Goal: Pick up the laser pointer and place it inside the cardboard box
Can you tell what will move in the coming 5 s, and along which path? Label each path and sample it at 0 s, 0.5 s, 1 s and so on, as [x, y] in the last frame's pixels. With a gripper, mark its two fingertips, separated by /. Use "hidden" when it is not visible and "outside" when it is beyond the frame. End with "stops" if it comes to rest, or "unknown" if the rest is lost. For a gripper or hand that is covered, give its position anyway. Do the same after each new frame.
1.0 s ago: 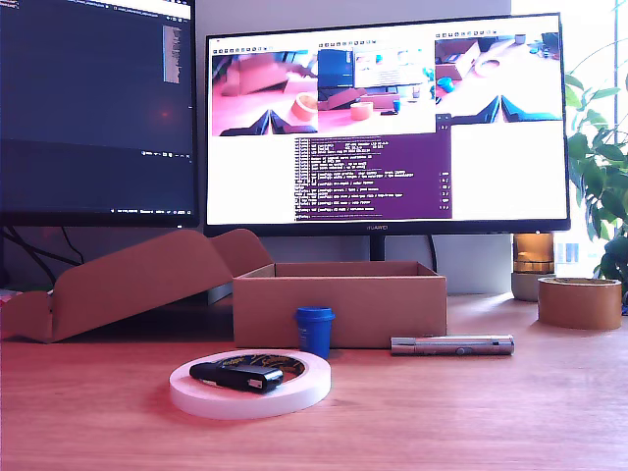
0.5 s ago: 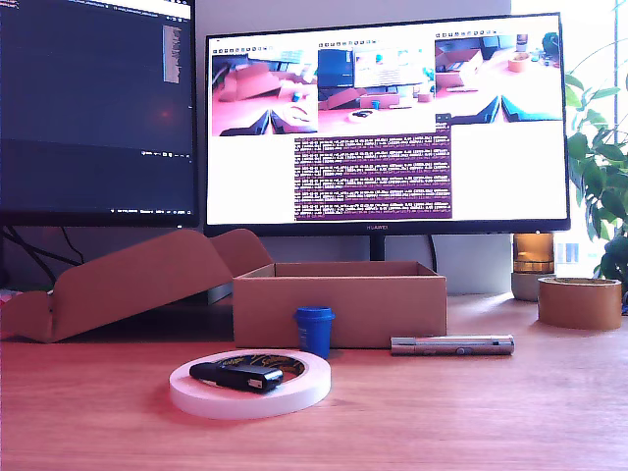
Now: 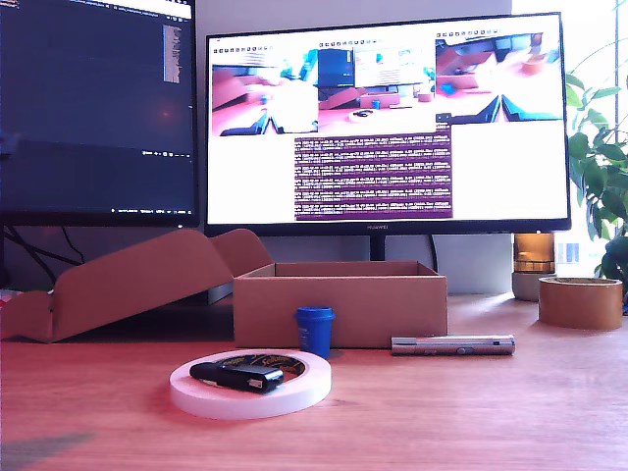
silver laser pointer: [452, 345] [452, 345] [452, 345] [452, 345] [452, 345] [452, 345] [452, 345] [453, 342] [434, 350] [408, 320] [382, 281]
right gripper: outside [580, 184]/[574, 178] [546, 218]/[539, 211] [512, 252]/[504, 244] [487, 306]/[477, 297] [489, 337]/[479, 322] [491, 348]/[481, 334] [490, 351]/[484, 339] [474, 359]/[468, 347] [445, 331]/[442, 320] [412, 295]/[413, 285]
left gripper: [14, 146]/[11, 140] [33, 148]/[30, 140] [30, 162]/[27, 154] [26, 175]/[24, 168] [25, 182]/[22, 175] [25, 182]/[23, 175] [24, 188]/[21, 182] [23, 195]/[20, 188] stops

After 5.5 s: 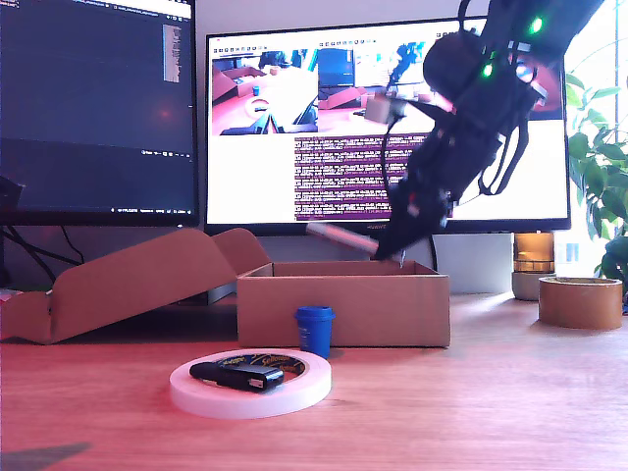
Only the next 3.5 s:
silver laser pointer: [355, 241] [359, 254] hidden hidden hidden hidden hidden hidden
right gripper: [380, 259]/[385, 249] [385, 270]/[391, 260] [385, 269]/[391, 258] [403, 226]/[403, 218] [432, 173]/[428, 168] [512, 99]/[509, 93] [601, 84]/[597, 79] outside
left gripper: [21, 198]/[18, 191] [21, 198]/[18, 191] [21, 198]/[18, 191] [17, 192]/[14, 185] [15, 186]/[12, 180] [14, 186]/[11, 180] outside outside

